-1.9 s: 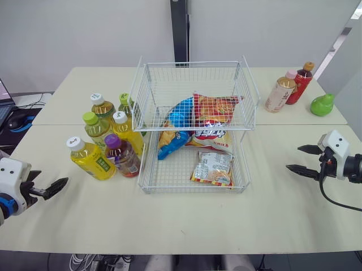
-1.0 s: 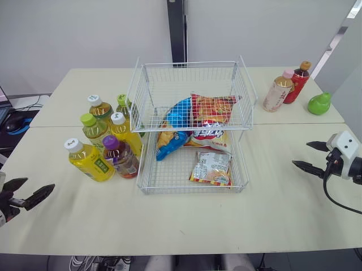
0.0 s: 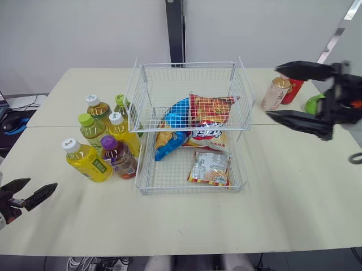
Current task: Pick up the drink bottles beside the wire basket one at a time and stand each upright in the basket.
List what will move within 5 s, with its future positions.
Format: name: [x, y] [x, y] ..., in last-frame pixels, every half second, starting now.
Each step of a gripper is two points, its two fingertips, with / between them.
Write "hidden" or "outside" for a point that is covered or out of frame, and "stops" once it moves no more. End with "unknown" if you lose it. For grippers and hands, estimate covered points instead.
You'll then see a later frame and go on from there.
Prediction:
yellow bottle with green label: [88, 161] [88, 161] [87, 161] [83, 163] [73, 166] [70, 81] [139, 39] [202, 49] [219, 60] [218, 61] [216, 61]
left gripper: [31, 178]/[58, 183] [43, 161]/[70, 166] [55, 145]/[82, 150] [62, 135]/[87, 140] [64, 135]/[78, 140] outside [198, 0]/[206, 0] [214, 9]/[223, 15] [232, 12]/[247, 27] [208, 2]/[229, 16] [130, 12]/[151, 27]
right gripper: [275, 69]/[265, 112] [253, 85]/[249, 127] [231, 101]/[233, 141] [220, 108]/[224, 147] [223, 103]/[225, 142] [233, 102]/[231, 142] [255, 96]/[244, 132] [271, 91]/[253, 123] [279, 90]/[256, 120] [279, 90]/[257, 119] [264, 92]/[248, 123]

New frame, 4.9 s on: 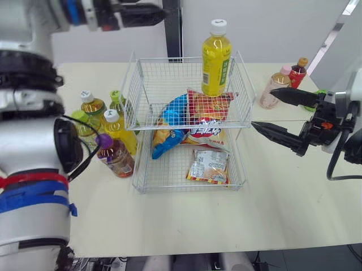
pale green bottle with green cap: [92, 133] [91, 133] [96, 131] [95, 131] [95, 132] [95, 132] [94, 132] [88, 133] [82, 133] [85, 95] [95, 32]
left gripper: [146, 0]/[167, 14] [64, 62]/[89, 81] [50, 117]/[76, 129] [46, 128]/[74, 139] [57, 123]/[84, 135] [64, 114]/[88, 124] [69, 106]/[90, 114] [69, 106]/[86, 113] [69, 107]/[83, 112] [72, 67]/[85, 70] [78, 0]/[90, 0]
right gripper: [269, 92]/[251, 123] [245, 93]/[236, 127] [223, 102]/[219, 138] [215, 107]/[213, 144] [215, 110]/[209, 147] [213, 109]/[206, 146] [211, 107]/[203, 144] [210, 106]/[202, 142] [210, 106]/[201, 140] [225, 101]/[214, 137] [250, 94]/[236, 134]

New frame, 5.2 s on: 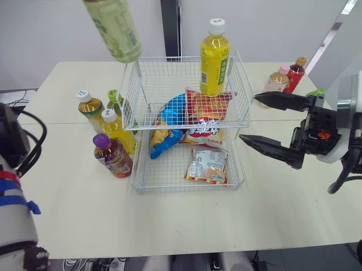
pale green bottle with green cap: [112, 21] [154, 43] [183, 58] [182, 59] [181, 60] [180, 60] [186, 60] [185, 60] stops
amber tea bottle with white cap: [93, 111] [96, 111] hidden [94, 111] [94, 111] [94, 112] [101, 110] [99, 111] [98, 110] [84, 97] [83, 65]
left gripper: outside outside [185, 17]/[197, 31] [160, 4]/[177, 17] [95, 29]/[116, 44] [47, 83]/[72, 94] [42, 113]/[68, 118] [71, 96]/[95, 100] [83, 88]/[104, 91] [73, 70]/[88, 74] [66, 57]/[76, 62]
right gripper: [253, 97]/[239, 135] [258, 98]/[241, 135] [257, 101]/[238, 137] [259, 101]/[240, 137] [253, 93]/[240, 129] [226, 95]/[219, 134] [207, 98]/[199, 136] [206, 97]/[195, 133] [205, 92]/[193, 130] [209, 90]/[197, 128] [214, 88]/[202, 127]

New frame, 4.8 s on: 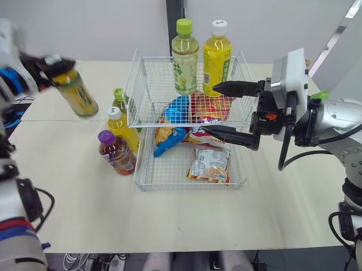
yellow bottle with green label: [217, 60] [212, 60] [210, 59] [209, 59] [206, 60] [201, 61] [201, 63] [207, 65] [210, 66] stops
pale green bottle with green cap: [185, 59] [179, 59] [178, 58] [178, 58] [177, 59] [173, 61] [173, 62] [179, 63] [182, 64] stops
amber tea bottle with white cap: [74, 88] [102, 18] [129, 39] [145, 52] [149, 56] [145, 58] [146, 59] [154, 60] [157, 60] stops
brown tea bottle with purple cap: [117, 154] [113, 156] [112, 156] [111, 156] [111, 157] [108, 158] [109, 157] [115, 155] [117, 155] [118, 155] [76, 119]
yellow bottle with white cap: [123, 131] [118, 133] [117, 133] [116, 133] [116, 133] [113, 135] [114, 134] [120, 133] stops
green tea bottle with printed green cap: [127, 111] [122, 112] [121, 112] [120, 112] [119, 113] [116, 114] [118, 114] [123, 113] stops
left gripper: [66, 57]/[76, 62] outside [145, 4]/[154, 12] [148, 8]/[160, 18] [130, 4]/[148, 10] [70, 28]/[92, 38] [47, 103]/[68, 118] [76, 133]/[101, 143] [95, 129]/[120, 133] [105, 132]/[120, 134] [59, 85]/[73, 90]
right gripper: [212, 88]/[200, 127] [218, 88]/[206, 126] [221, 85]/[208, 121] [227, 82]/[212, 117] [233, 77]/[217, 111] [228, 73]/[214, 109] [219, 97]/[218, 139] [215, 116]/[222, 160] [214, 117]/[221, 161] [214, 116]/[221, 160] [219, 112]/[223, 155]

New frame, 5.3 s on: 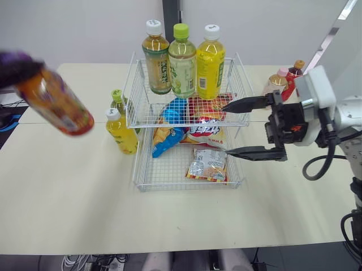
brown tea bottle with purple cap: [51, 97] [136, 31] [204, 81] [206, 82] [205, 82] [204, 82] [207, 82] stops
yellow bottle with white cap: [122, 132] [120, 133] [118, 133] [118, 133] [118, 133] [117, 134] [120, 132] [120, 132] [116, 129] [110, 123] [119, 93]
left gripper: [31, 57]/[45, 64] outside [209, 34]/[221, 51] [214, 35]/[228, 58] [167, 18]/[180, 44] [70, 35]/[96, 54] [69, 97]/[94, 108] [96, 106]/[119, 114] [104, 100]/[122, 107] [101, 95]/[115, 102] [113, 62]/[125, 67]
right gripper: [221, 110]/[225, 151] [242, 108]/[239, 147] [254, 102]/[243, 138] [257, 103]/[245, 139] [259, 101]/[246, 137] [230, 97]/[221, 136] [217, 108]/[209, 148] [217, 116]/[208, 156] [219, 119]/[210, 158] [220, 118]/[211, 158] [222, 114]/[213, 154]

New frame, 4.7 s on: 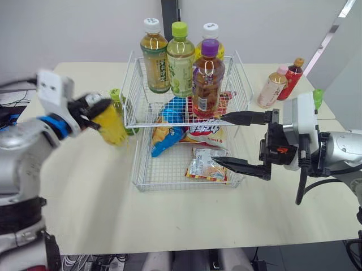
yellow bottle with white cap: [108, 120] [126, 74] [146, 45] [173, 76] [175, 77] [176, 78] [177, 79] [178, 79] stops
left gripper: [100, 93]/[112, 100] [121, 41]/[134, 44] [146, 7]/[159, 9] [170, 34]/[183, 48] [132, 41]/[148, 54] [93, 47]/[113, 60] [58, 59]/[82, 70] [38, 89]/[64, 98] [84, 84]/[108, 92] [113, 87]/[135, 93] [118, 89]/[135, 94]
right gripper: [220, 117]/[211, 158] [223, 112]/[214, 152] [225, 108]/[215, 146] [225, 105]/[213, 141] [228, 97]/[215, 132] [232, 88]/[217, 124] [234, 84]/[219, 121] [232, 95]/[220, 139] [231, 116]/[220, 158] [230, 124]/[218, 165] [228, 122]/[216, 162]

